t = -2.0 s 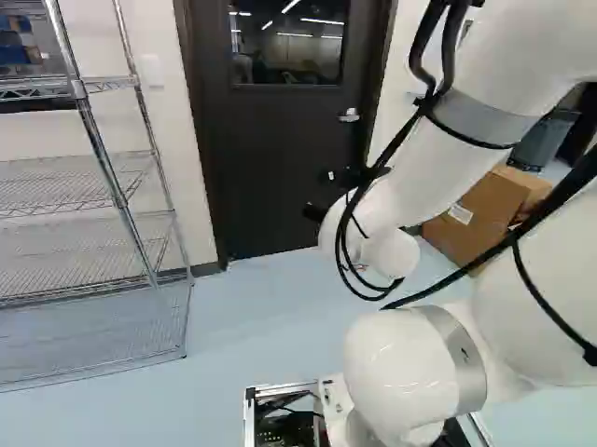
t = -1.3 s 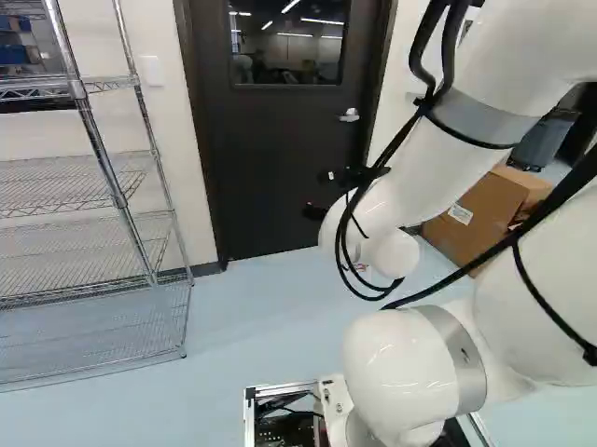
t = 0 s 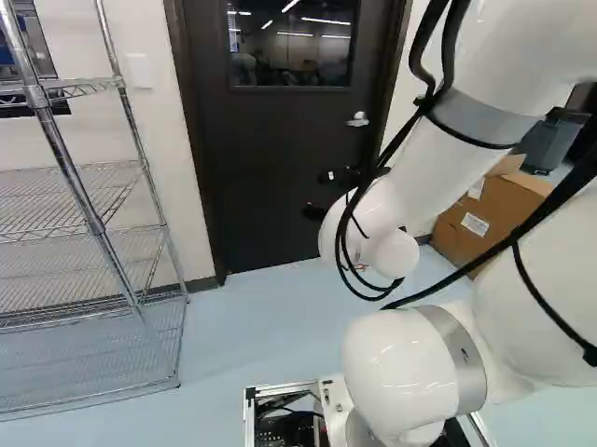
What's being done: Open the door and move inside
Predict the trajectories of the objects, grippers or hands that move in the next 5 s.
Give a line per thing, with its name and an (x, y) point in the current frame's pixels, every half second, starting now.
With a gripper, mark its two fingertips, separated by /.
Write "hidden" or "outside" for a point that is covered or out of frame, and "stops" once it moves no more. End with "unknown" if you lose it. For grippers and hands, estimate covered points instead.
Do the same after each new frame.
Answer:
dark door with window and silver handle: (288, 129) (275, 134) (258, 139) (240, 144) (221, 150) (212, 155) stops
robot's right gripper: (309, 202)/(349, 201) (309, 202)/(349, 201) (309, 202)/(349, 201) (309, 202)/(349, 201) (309, 202)/(349, 201) (309, 202)/(349, 201) (309, 202)/(349, 201) (308, 200)/(348, 198) (311, 187)/(350, 186) (313, 173)/(352, 171) (313, 161)/(351, 155)

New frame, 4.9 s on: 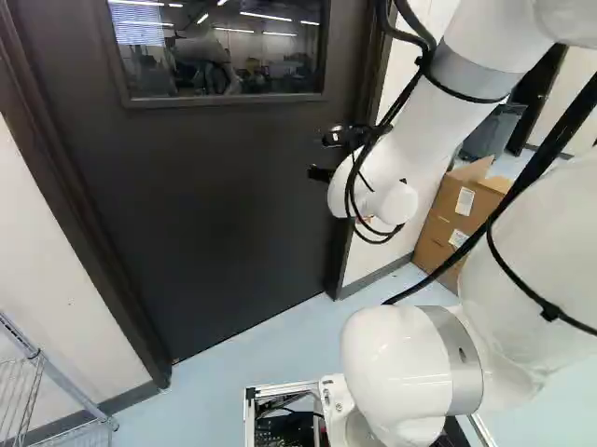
robot's right gripper: (313, 164)/(351, 159) (310, 152)/(347, 142) (302, 144)/(336, 129) (298, 137)/(332, 121) (298, 135)/(330, 120) (297, 142)/(328, 127) (295, 152)/(326, 137) (293, 162)/(322, 148) (289, 174)/(318, 160) (288, 184)/(317, 170) (291, 185)/(320, 172)

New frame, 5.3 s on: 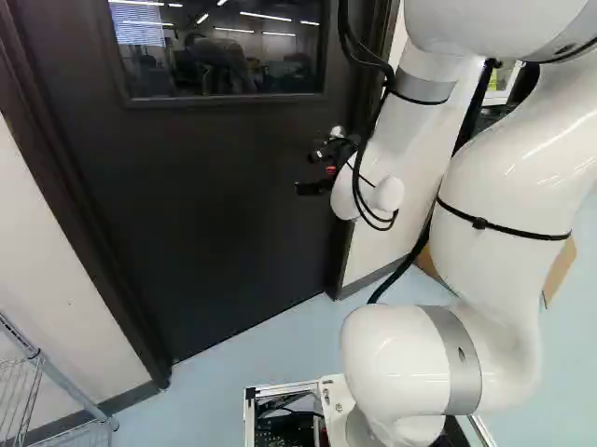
robot's right gripper: (296, 182)/(326, 168) (300, 174)/(331, 160) (300, 164)/(332, 150) (301, 154)/(334, 139) (298, 146)/(331, 130) (296, 143)/(328, 128) (295, 144)/(326, 129) (294, 153)/(325, 139) (294, 163)/(324, 149) (292, 168)/(321, 155) (288, 169)/(315, 156)

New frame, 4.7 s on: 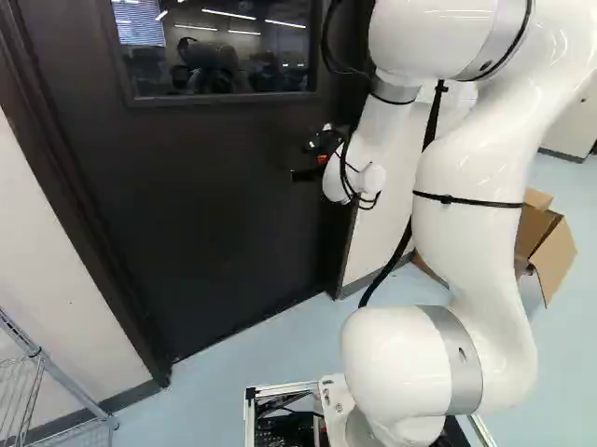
dark door with window and silver handle: (205, 155) (202, 153) (200, 152) (195, 150) (188, 147) (184, 145) (181, 144) stops
robot's right gripper: (292, 170)/(319, 157) (285, 168)/(311, 155) (274, 166)/(299, 152) (262, 164)/(286, 149) (251, 162)/(273, 145) (240, 160)/(260, 142) (235, 159)/(255, 141) (245, 159)/(265, 142) (256, 161)/(277, 144) (265, 163)/(287, 147) (273, 165)/(297, 150)

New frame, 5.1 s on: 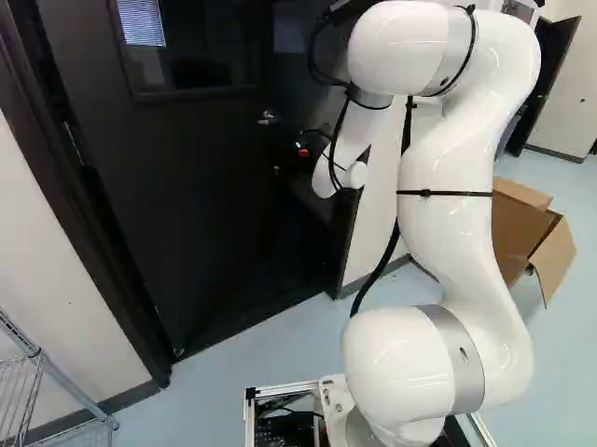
dark door with window and silver handle: (178, 142) (178, 142) (178, 142) (178, 142) (179, 143) (180, 143) (181, 143) (183, 145) (188, 148) (193, 154) (200, 161)
robot's right gripper: (275, 166)/(299, 151) (282, 168)/(309, 154) (293, 172)/(322, 160) (306, 178)/(338, 169) (317, 186)/(352, 181) (323, 190)/(360, 187) stops

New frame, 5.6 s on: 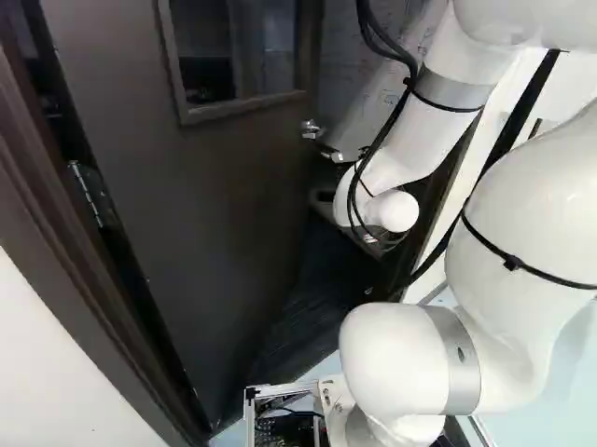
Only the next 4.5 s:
dark door with window and silver handle: (207, 169) (229, 172) (236, 173) (241, 173) (241, 173) (240, 173) (238, 173) (236, 172) (229, 171) (223, 170)
robot's right gripper: (323, 190)/(360, 187) (323, 190)/(360, 187) (323, 190)/(360, 187) (321, 190)/(357, 186) (314, 189)/(350, 185) (307, 189)/(342, 184) (300, 188)/(335, 183) (295, 186)/(330, 182) (287, 183)/(322, 180) (275, 182)/(309, 178)

